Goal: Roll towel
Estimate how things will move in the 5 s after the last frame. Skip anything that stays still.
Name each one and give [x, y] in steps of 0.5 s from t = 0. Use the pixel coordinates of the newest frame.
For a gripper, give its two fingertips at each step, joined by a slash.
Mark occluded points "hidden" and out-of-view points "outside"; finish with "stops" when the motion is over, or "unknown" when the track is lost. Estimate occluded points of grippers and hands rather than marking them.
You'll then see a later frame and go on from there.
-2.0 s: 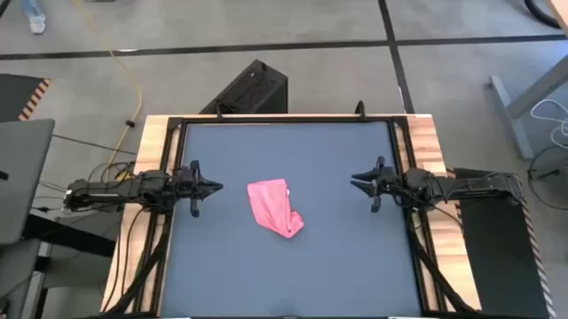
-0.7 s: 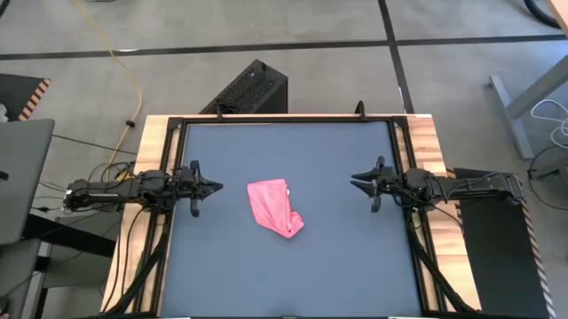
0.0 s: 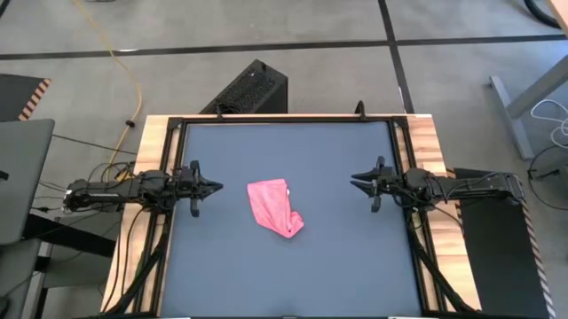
robot's left gripper: [223, 186]/[223, 186] [223, 186]/[223, 186] [223, 186]/[223, 186] [223, 186]/[223, 186] [223, 185]/[223, 185] [217, 164]/[217, 164] [216, 164]/[216, 164] [214, 159]/[214, 159] [212, 155]/[212, 155] [234, 177]/[235, 178] [278, 204]/[283, 206]
robot's right gripper: [350, 182]/[351, 176] [350, 182]/[351, 176] [350, 182]/[351, 176] [350, 182]/[351, 176] [350, 179]/[351, 175] [353, 166]/[354, 164] [355, 161]/[355, 161] [355, 160]/[355, 160] [354, 161]/[355, 161] [354, 162]/[355, 162] [352, 168]/[353, 167]

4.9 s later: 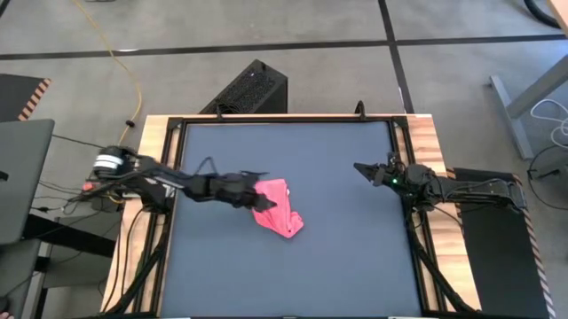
robot's left gripper: [273, 202]/[278, 204] [263, 192]/[268, 194] [248, 188]/[254, 188] [256, 186]/[261, 186] [265, 140]/[264, 143] [256, 149]/[259, 151] [250, 182]/[256, 182] [254, 188]/[260, 187] [247, 185]/[253, 186] [247, 186]/[254, 186] [250, 192]/[257, 191]

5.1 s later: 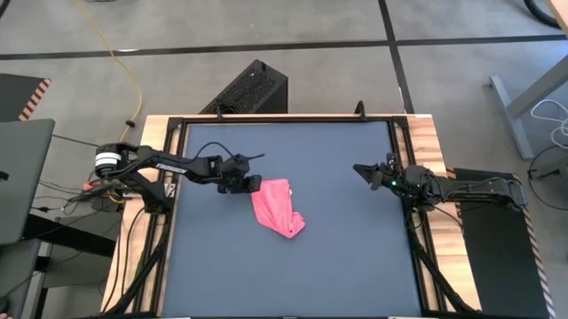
robot's left gripper: [251, 191]/[258, 191] [255, 189]/[259, 188] [259, 187]/[259, 187] [271, 180]/[271, 180] stops
robot's right gripper: [352, 167]/[354, 166] [353, 166]/[354, 165] [353, 166]/[354, 165] [353, 166]/[354, 165] [348, 175]/[350, 175] [338, 178]/[340, 177] [312, 187]/[315, 186] [300, 189]/[303, 187] stops

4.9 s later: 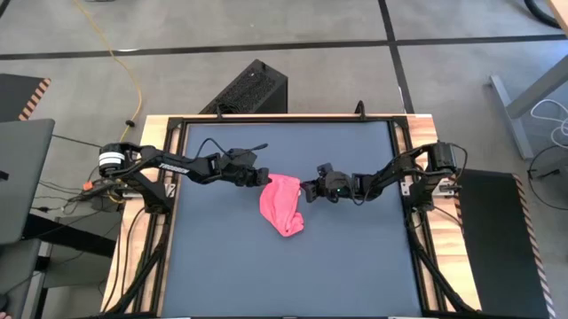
robot's right gripper: [299, 185]/[303, 184] [298, 187]/[301, 186] [288, 191]/[291, 189] [292, 187]/[296, 185] [293, 185]/[295, 184] [296, 173]/[299, 171] [300, 181]/[306, 178] [300, 184]/[305, 182] [298, 186]/[302, 184] [298, 181]/[302, 179] [294, 181]/[299, 179]

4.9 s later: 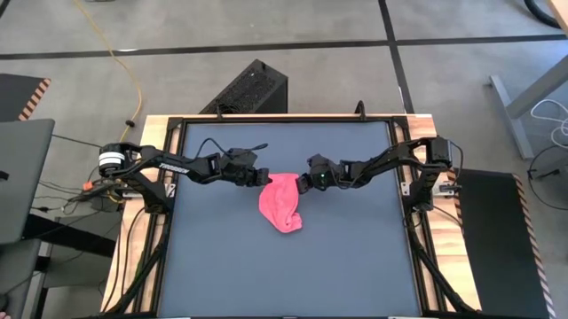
pink towel: [280, 201] [280, 201] [280, 201] [280, 201] [280, 200] [280, 200] [280, 199] [280, 199] [280, 199] [280, 199] [278, 172]
robot's left gripper: [273, 180]/[273, 180] [273, 180]/[273, 180] [273, 180]/[273, 180] [273, 180]/[273, 180] [273, 180]/[273, 180] [272, 179]/[272, 179] [272, 179]/[272, 179] [272, 179]/[272, 179] [272, 179]/[272, 179] [273, 179]/[273, 179] [267, 143]/[267, 143]
robot's right gripper: [295, 181]/[299, 179] [295, 182]/[299, 180] [296, 185]/[300, 183] [297, 183]/[297, 183] [300, 174]/[300, 174] [298, 173]/[301, 173] [295, 176]/[300, 174] [296, 179]/[302, 177] [294, 179]/[298, 178] [296, 177]/[296, 177] [298, 146]/[298, 146]

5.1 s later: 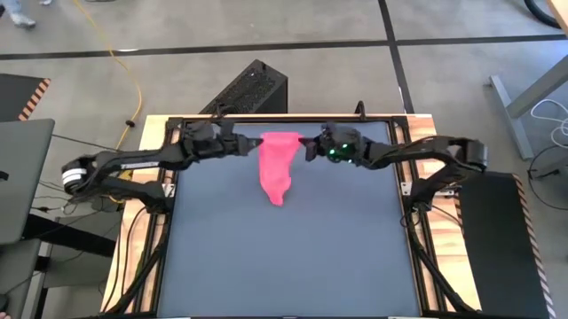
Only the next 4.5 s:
pink towel: [278, 165] [294, 156] [306, 147] [297, 141] [293, 164] [290, 184] [288, 193] [285, 210] [284, 221] [283, 225]
robot's left gripper: [263, 138]/[263, 138] [247, 127]/[247, 127] [251, 134]/[251, 134] [251, 133]/[251, 133] [248, 135]/[248, 135] [248, 138]/[248, 138] [247, 146]/[247, 146] [250, 155]/[250, 155] [253, 164]/[253, 164] [251, 171]/[251, 171]
robot's right gripper: [300, 138]/[300, 138] [309, 126]/[309, 126] [306, 131]/[306, 131] [301, 111]/[301, 111] [295, 149]/[295, 149] [285, 174]/[285, 174] [277, 203]/[277, 203] [278, 238]/[278, 238] [284, 262]/[284, 261] [276, 255]/[282, 249]

